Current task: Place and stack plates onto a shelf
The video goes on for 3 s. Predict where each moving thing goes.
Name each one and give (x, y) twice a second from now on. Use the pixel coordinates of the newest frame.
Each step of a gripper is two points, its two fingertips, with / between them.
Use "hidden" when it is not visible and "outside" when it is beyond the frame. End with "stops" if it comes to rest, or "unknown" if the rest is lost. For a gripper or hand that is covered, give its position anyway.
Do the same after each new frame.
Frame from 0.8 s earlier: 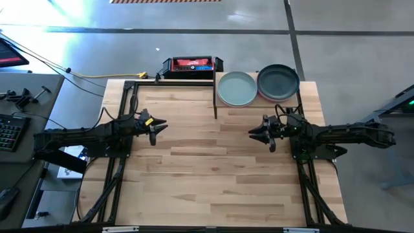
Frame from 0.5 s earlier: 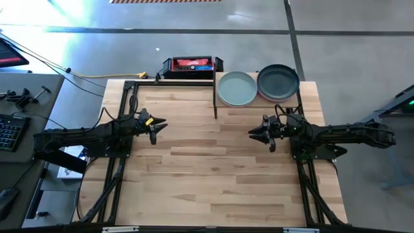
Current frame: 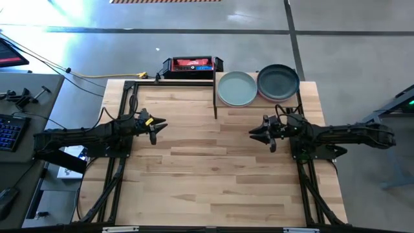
robot's right gripper: (249, 136)/(248, 133) (256, 135)/(255, 132) (265, 132)/(263, 128) stops

